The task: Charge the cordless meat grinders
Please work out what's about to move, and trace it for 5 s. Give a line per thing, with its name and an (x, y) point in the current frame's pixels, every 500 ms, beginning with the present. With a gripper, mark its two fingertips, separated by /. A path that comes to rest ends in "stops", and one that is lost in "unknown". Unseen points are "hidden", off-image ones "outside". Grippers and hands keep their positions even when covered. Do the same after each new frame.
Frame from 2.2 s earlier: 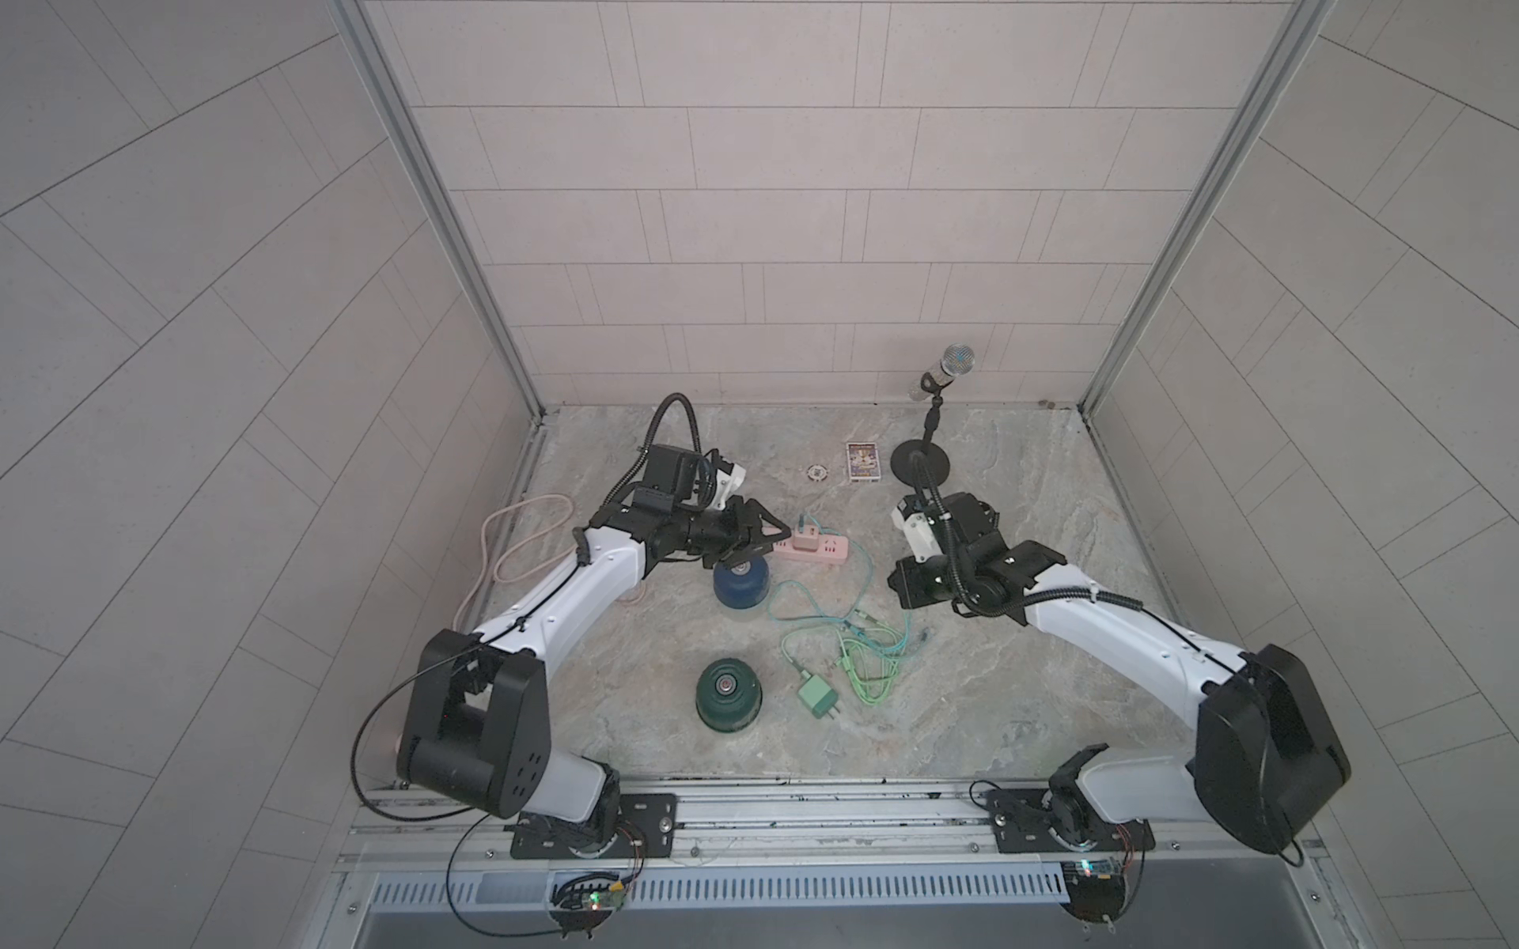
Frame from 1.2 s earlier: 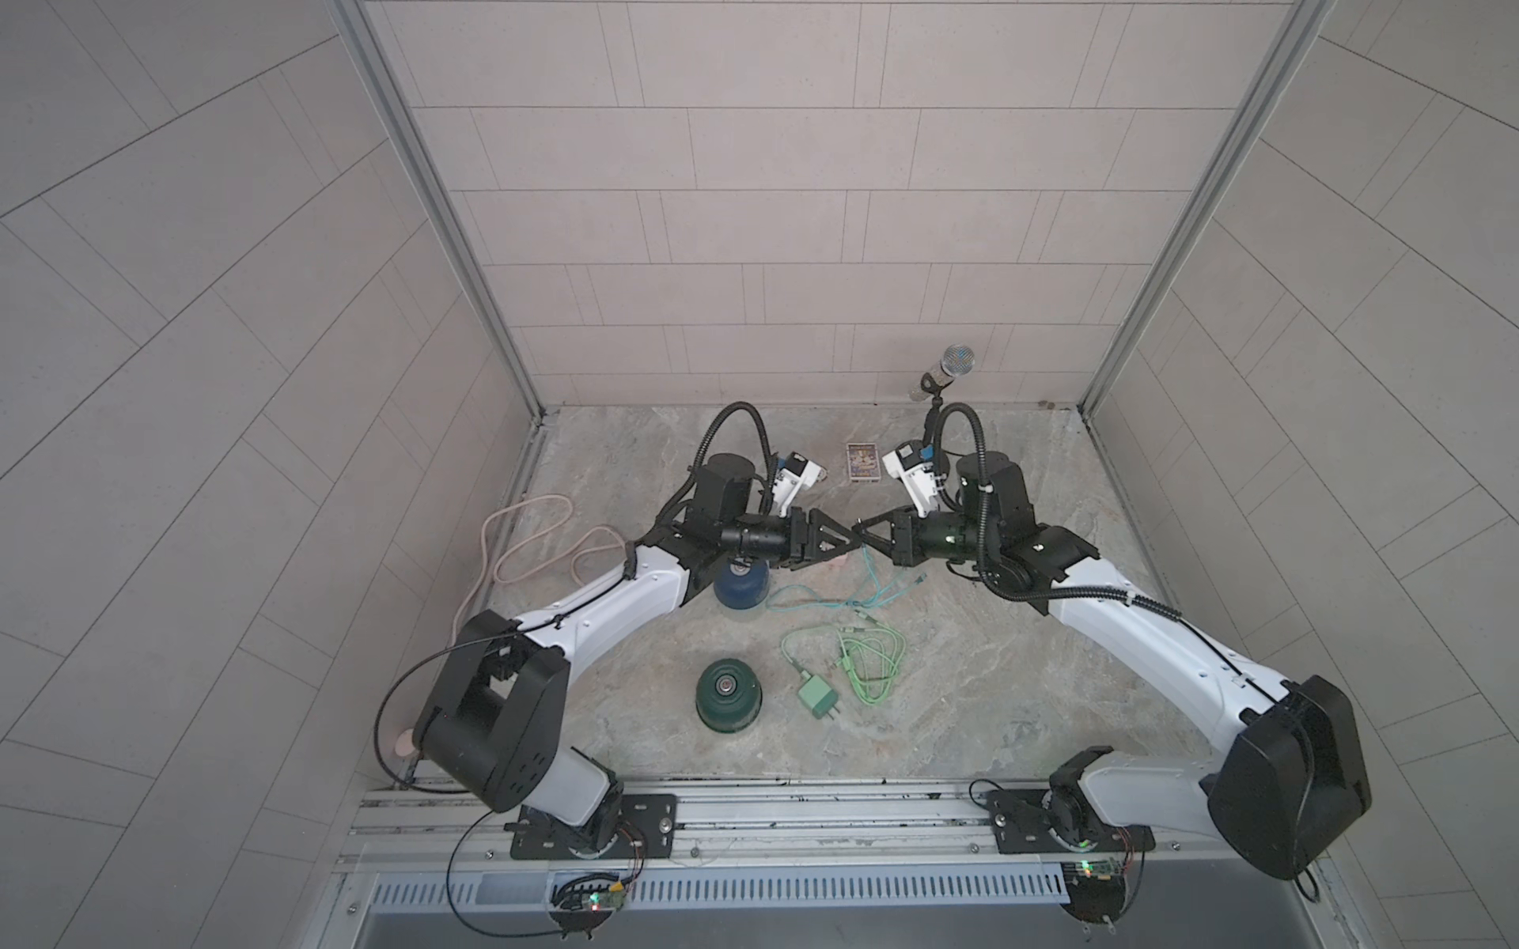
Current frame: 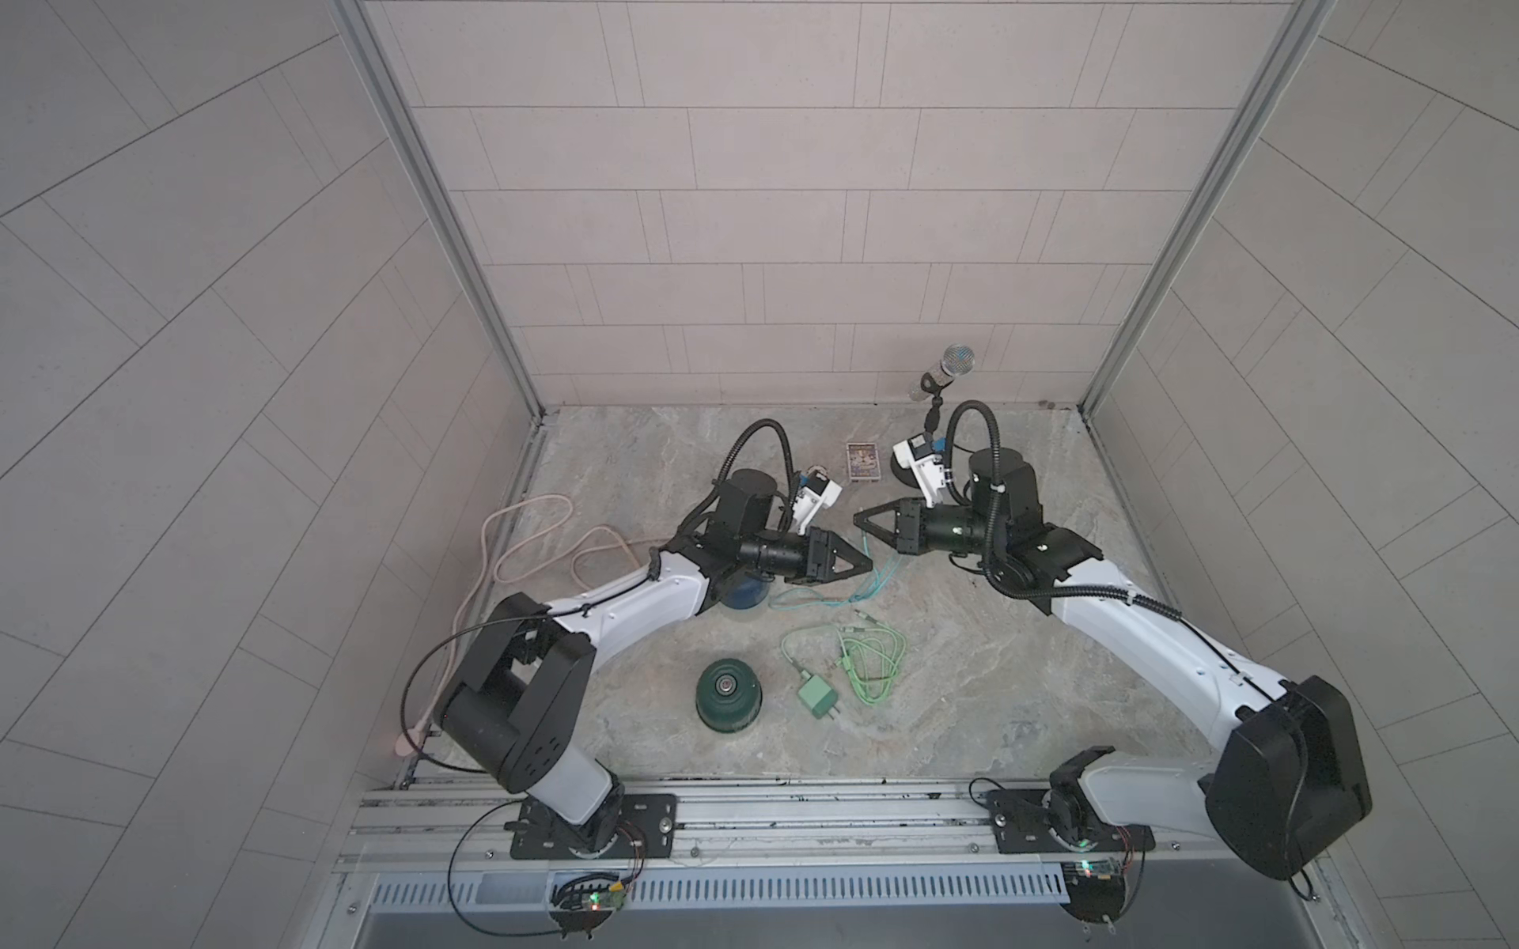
teal charging cable: (852, 584) (854, 598) (859, 591) (854, 591) (854, 593) (854, 593) (854, 593) (854, 595) (850, 603) (846, 611) (843, 617)
left gripper: (873, 565)/(869, 567) (876, 558)/(871, 562) (873, 555)/(869, 560) (869, 560)/(864, 562) (864, 558)/(862, 562) (864, 558)/(859, 562) (866, 560)/(861, 564) (865, 561)/(862, 566) (858, 558)/(854, 563) (851, 554)/(846, 560) (845, 550)/(840, 558)
right gripper: (852, 517)/(857, 522) (857, 531)/(859, 536) (871, 524)/(873, 529) (857, 546)/(862, 550) (855, 544)/(857, 548) (850, 537)/(855, 542) (848, 534)/(852, 539) (849, 538)/(851, 543) (845, 549)/(847, 554) (841, 559)/(843, 565) (838, 567)/(840, 574)

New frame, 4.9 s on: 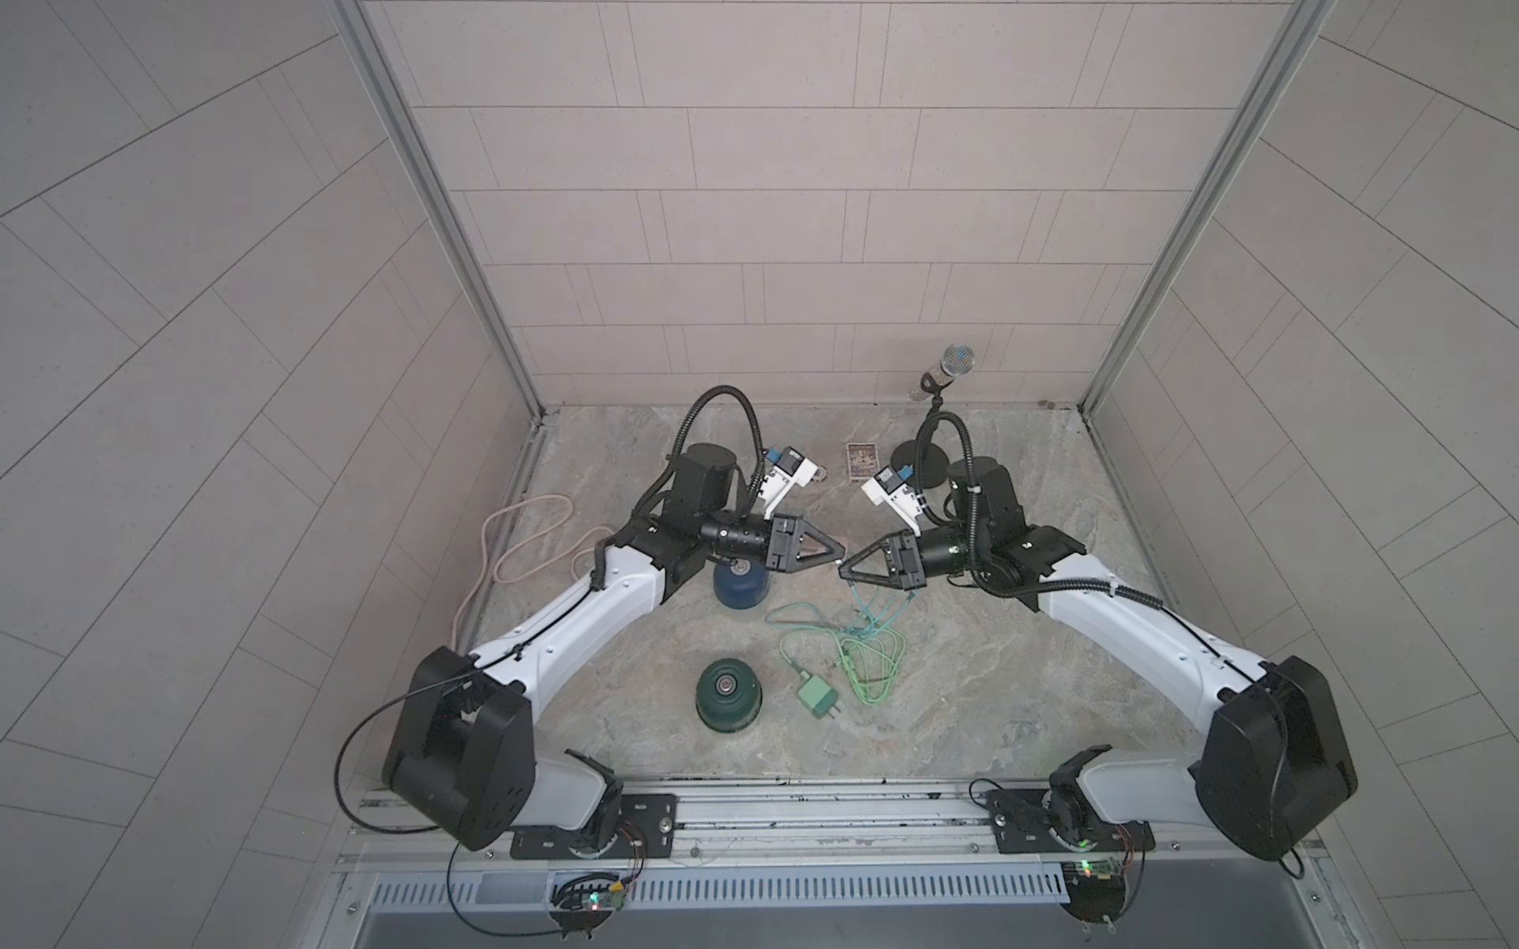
left gripper: (845, 550)/(840, 558) (845, 556)/(840, 561) (845, 559)/(840, 564) (844, 561)/(840, 566) (839, 560)/(836, 564) (831, 553)/(826, 558) (828, 556)/(823, 560) (824, 557)/(819, 562) (807, 556)/(800, 565) (775, 555)/(759, 575) (781, 552)/(762, 582)
right gripper: (838, 567)/(840, 574) (838, 569)/(840, 576) (838, 569)/(840, 577) (836, 571)/(840, 577) (835, 579)/(840, 584) (835, 595)/(840, 603) (828, 590)/(834, 597) (824, 586)/(831, 593) (827, 588)/(833, 595) (837, 599)/(842, 606) (841, 609)/(846, 616)

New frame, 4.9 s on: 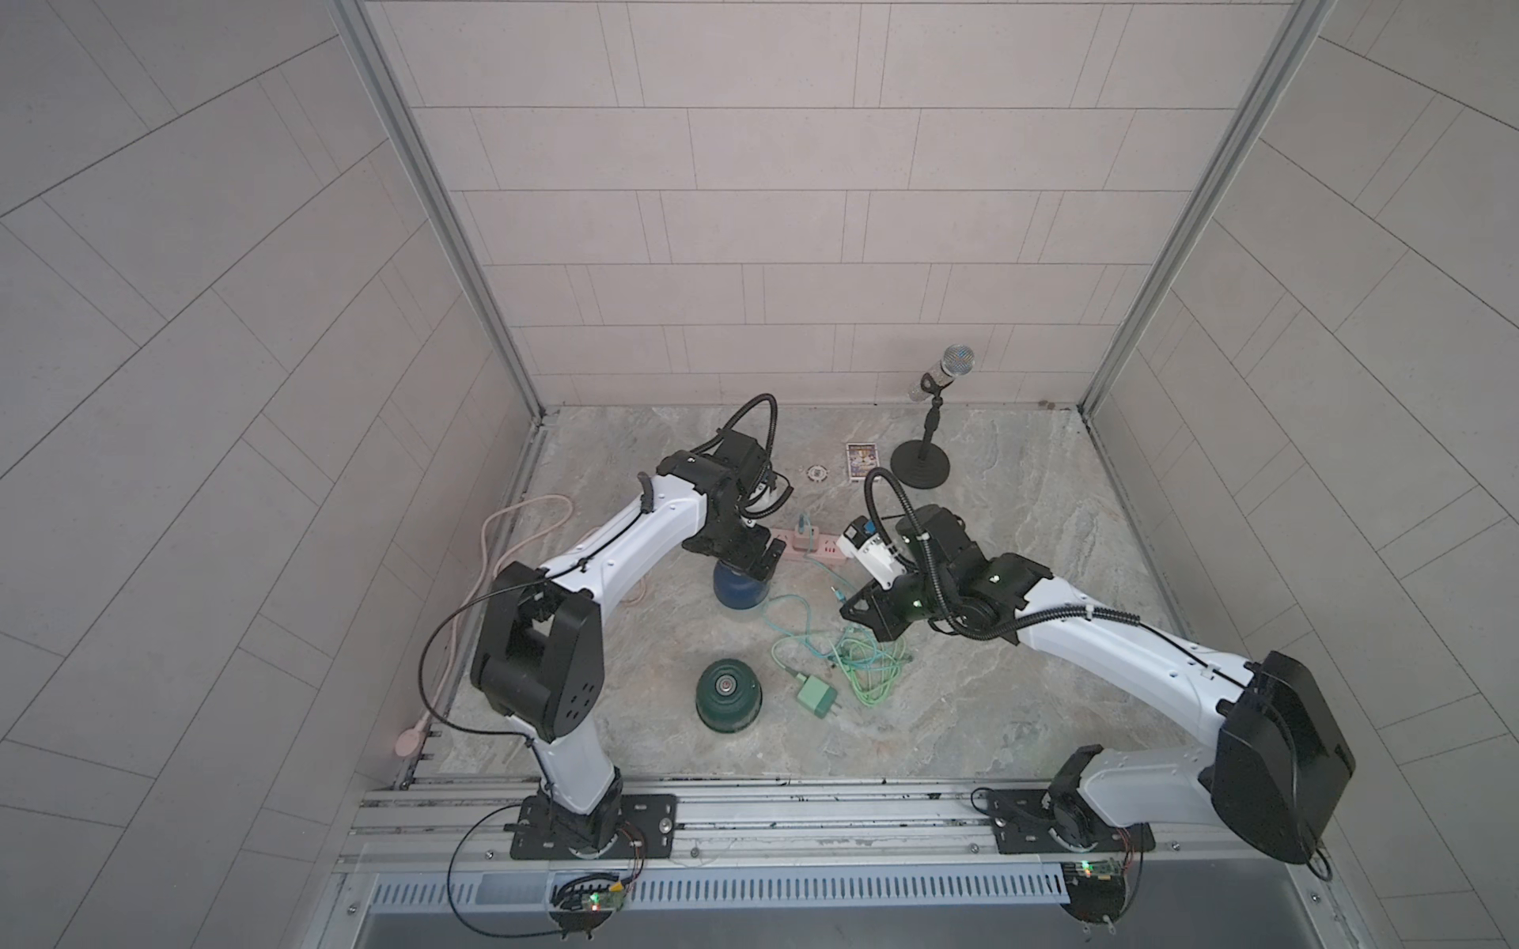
left gripper: (781, 550)/(764, 581) (777, 556)/(749, 587) (758, 549)/(710, 592) (746, 543)/(683, 598) (752, 552)/(682, 607) (752, 568)/(678, 608) (757, 573)/(686, 610) (764, 572)/(698, 615) (759, 565)/(695, 612) (745, 553)/(684, 603) (741, 550)/(681, 607)
right gripper: (840, 610)/(845, 617) (843, 608)/(847, 615) (843, 612)/(847, 619) (843, 614)/(847, 622) (837, 619)/(842, 626) (826, 624)/(832, 632) (822, 626)/(829, 633) (823, 626)/(830, 633) (808, 625)/(816, 632) (783, 622)/(790, 629) (778, 617)/(786, 624)

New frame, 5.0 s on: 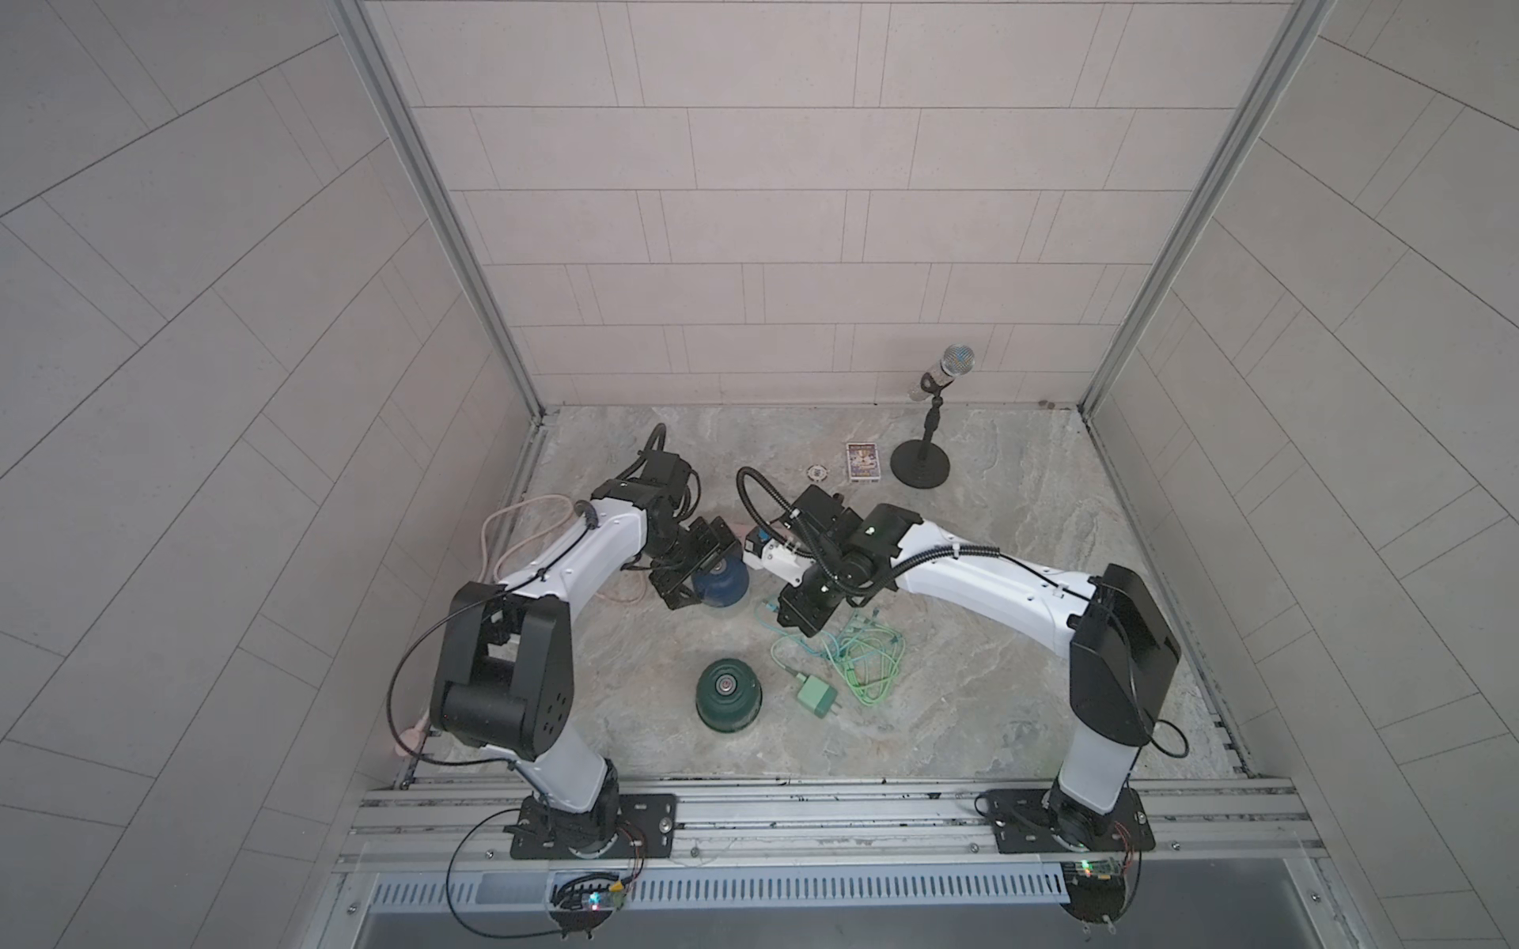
left gripper: (741, 550)/(681, 607) (762, 553)/(705, 607) (752, 540)/(700, 590) (760, 531)/(719, 569) (798, 539)/(766, 566) (805, 546)/(786, 563) stops
right gripper: (778, 617)/(786, 624) (793, 619)/(800, 626) (797, 611)/(804, 618) (801, 591)/(808, 598) (801, 573)/(808, 580) stops

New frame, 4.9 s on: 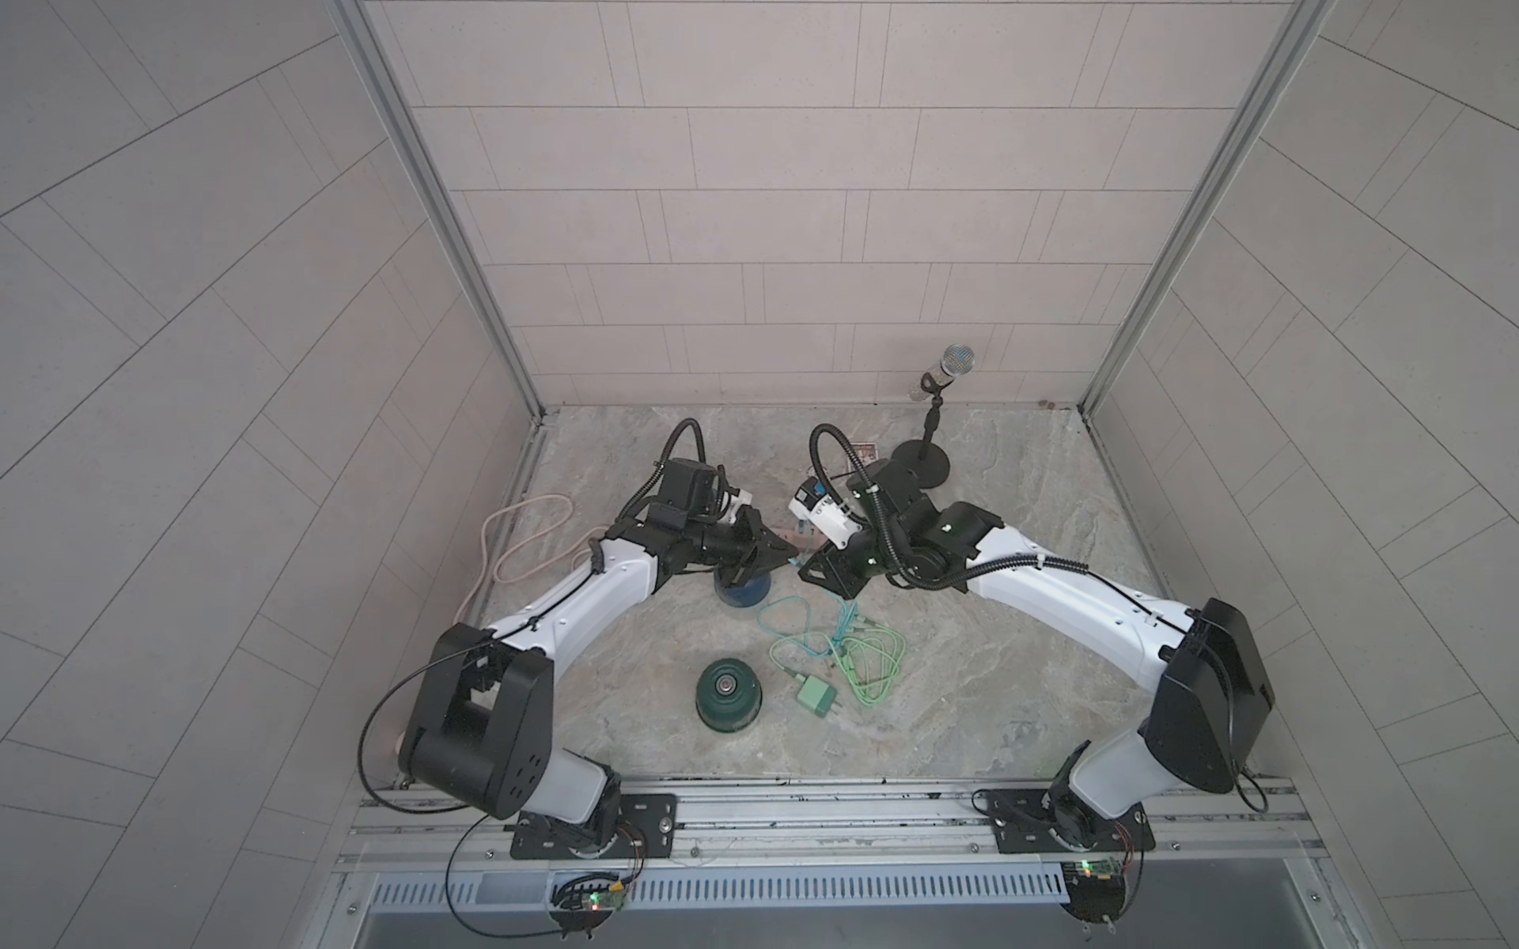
left gripper: (797, 550)/(793, 555) (797, 550)/(793, 555) (797, 550)/(793, 555) (795, 553)/(783, 569) (767, 556)/(753, 577) (738, 558)/(723, 584) (722, 561)/(706, 589) stops
right gripper: (797, 572)/(809, 584) (800, 569)/(807, 579) (797, 569)/(802, 577) (802, 574)/(809, 581) (792, 581)/(799, 589) (782, 589)/(789, 596) (773, 592)/(780, 599) (771, 588)/(778, 595) stops

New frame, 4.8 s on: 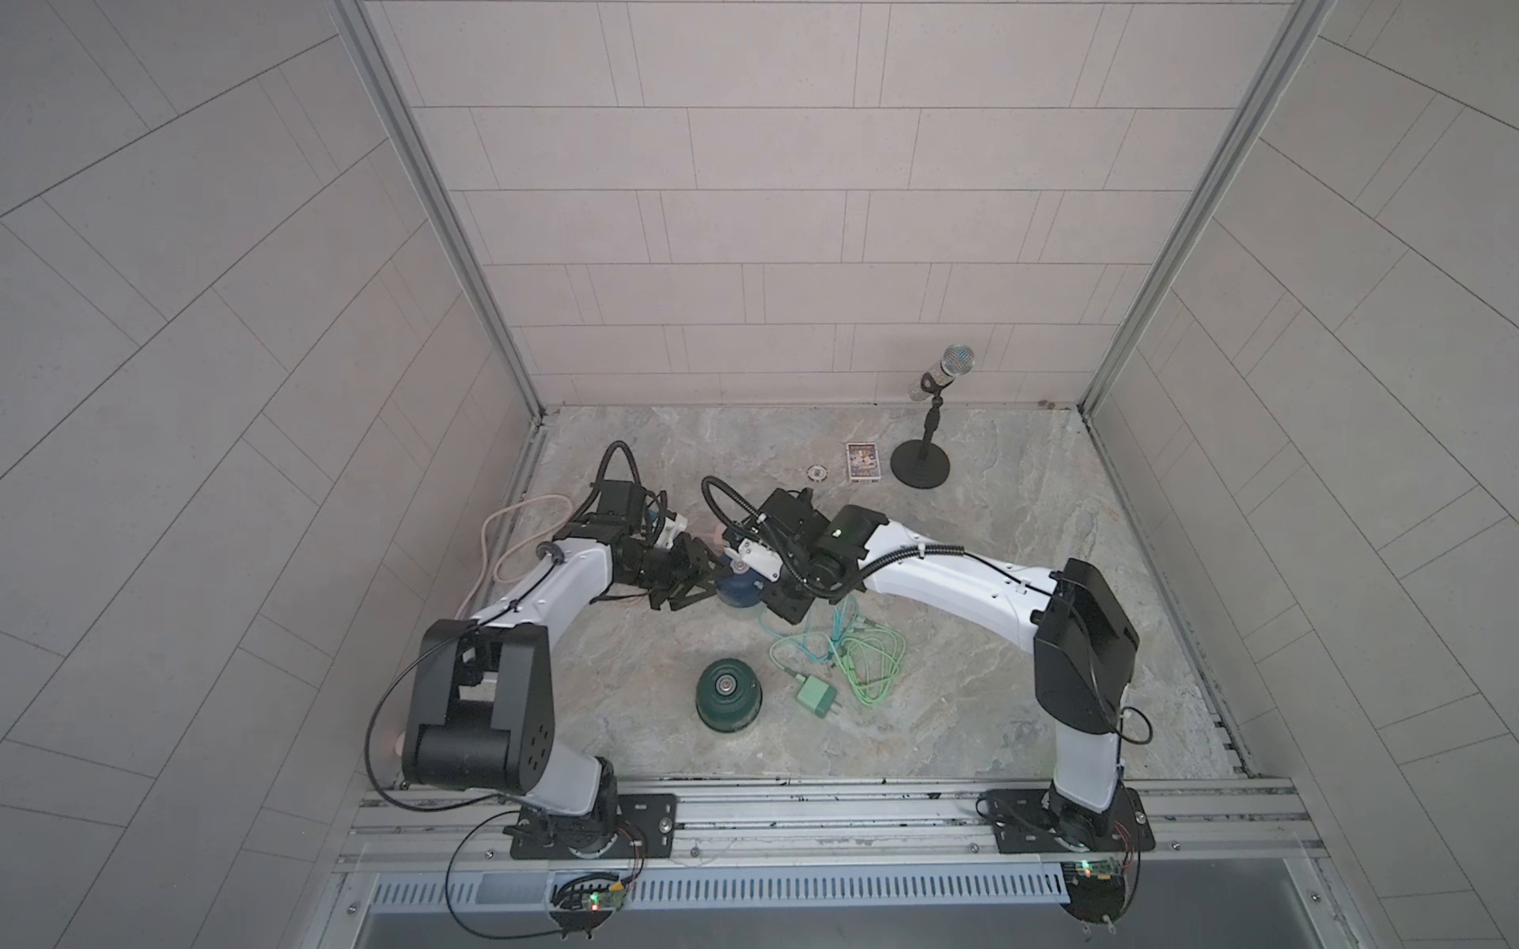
left gripper: (724, 565)/(710, 593) (726, 565)/(710, 593) (728, 565)/(711, 593) (730, 566)/(714, 596) (737, 573)/(721, 601) (742, 594)/(726, 618) (728, 573)/(715, 604) (722, 555)/(695, 588) stops
right gripper: (762, 593)/(769, 600) (760, 595)/(767, 602) (756, 595)/(764, 603) (755, 594)/(762, 601) (752, 590)/(759, 597) (743, 583)/(751, 591) (752, 572)/(769, 594) (813, 541)/(834, 569) (862, 576)/(880, 601) (856, 644)/(882, 669) (818, 687)/(849, 715)

